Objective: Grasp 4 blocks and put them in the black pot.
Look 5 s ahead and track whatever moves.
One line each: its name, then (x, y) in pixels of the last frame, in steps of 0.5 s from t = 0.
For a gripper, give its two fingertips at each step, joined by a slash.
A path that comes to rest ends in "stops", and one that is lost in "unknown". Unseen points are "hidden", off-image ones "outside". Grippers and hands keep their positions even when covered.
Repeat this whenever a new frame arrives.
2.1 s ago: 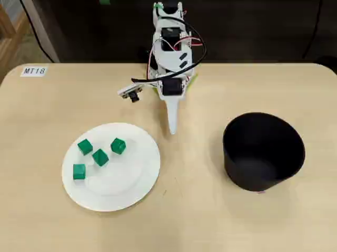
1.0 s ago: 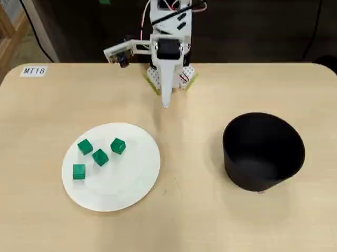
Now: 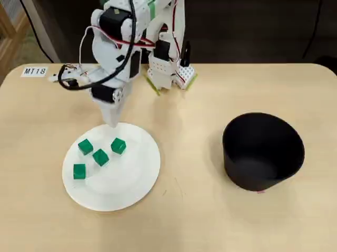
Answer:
green cube: (101, 157) (101, 157) (101, 157) (101, 157) (101, 158) (101, 158) (101, 155) (100, 152) (186, 127) (271, 102) (261, 136)
white robot gripper: (113, 127)/(115, 125) (109, 127)/(112, 123) (100, 144)/(111, 130) (92, 157)/(107, 142) (91, 167)/(107, 151) (94, 170)/(108, 154) (95, 166)/(107, 153) (96, 163)/(106, 151) (190, 133)/(189, 125) (284, 104)/(272, 98) (277, 136)/(263, 129)

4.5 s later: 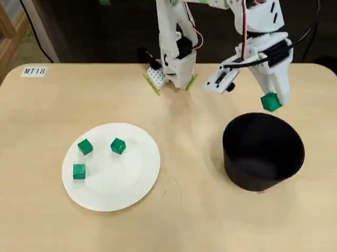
green cube: (271, 102) (261, 136) (253, 154) (246, 150) (242, 148) stops
white robot gripper: (284, 104)/(272, 98) (277, 136)/(263, 129) (237, 150)/(225, 143) (147, 136)/(144, 132) (91, 132)/(93, 129) (87, 143)/(90, 139) (83, 155)/(86, 148) (81, 166)/(85, 155) (78, 174)/(83, 158) (76, 177)/(81, 163) (79, 179)/(83, 167)

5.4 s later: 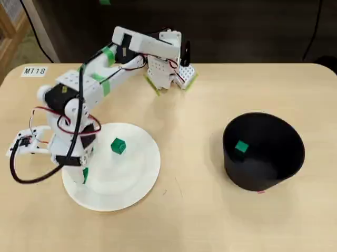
green cube: (82, 175) (189, 134) (257, 120) (274, 131) (262, 147) (240, 164) stops
green cube: (118, 146) (118, 146) (118, 146) (118, 146) (118, 146) (118, 146) (118, 146) (118, 146) (118, 146) (137, 148) (157, 149)
white robot gripper: (79, 183)/(84, 170) (194, 138)/(190, 129) (265, 122)/(255, 115) (283, 133)/(270, 125) (225, 133)/(217, 127) (127, 123)/(128, 120) (115, 123)/(117, 120) (113, 136)/(121, 127) (112, 149)/(124, 133) (135, 152)/(142, 139) (158, 156)/(159, 144)

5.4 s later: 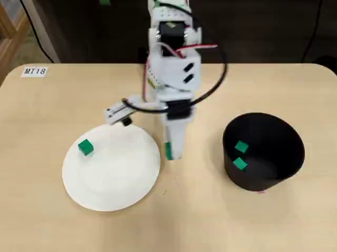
green cube: (172, 151) (246, 132) (264, 134) (262, 158) (263, 164) stops
white robot gripper: (176, 159)/(173, 148) (254, 138)/(244, 129) (274, 140)/(261, 130) (269, 147)/(253, 139) (212, 138)/(211, 135) (105, 133)/(107, 129) (94, 137)/(99, 129) (83, 141)/(91, 130) (81, 147)/(93, 132) (79, 154)/(95, 134) (80, 157)/(93, 140)

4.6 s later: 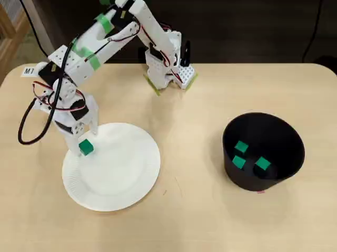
green cube: (86, 147) (86, 148) (87, 146) (148, 129) (240, 123) (250, 134) (259, 172) (259, 175) stops
white robot gripper: (78, 155)/(95, 134) (80, 158)/(93, 141) (82, 156)/(92, 143) (150, 139)/(149, 126) (252, 132)/(239, 120) (262, 141)/(248, 131) (269, 146)/(251, 139) (190, 136)/(186, 131) (168, 131)/(168, 128) (183, 131)/(182, 128) (185, 133)/(184, 130)

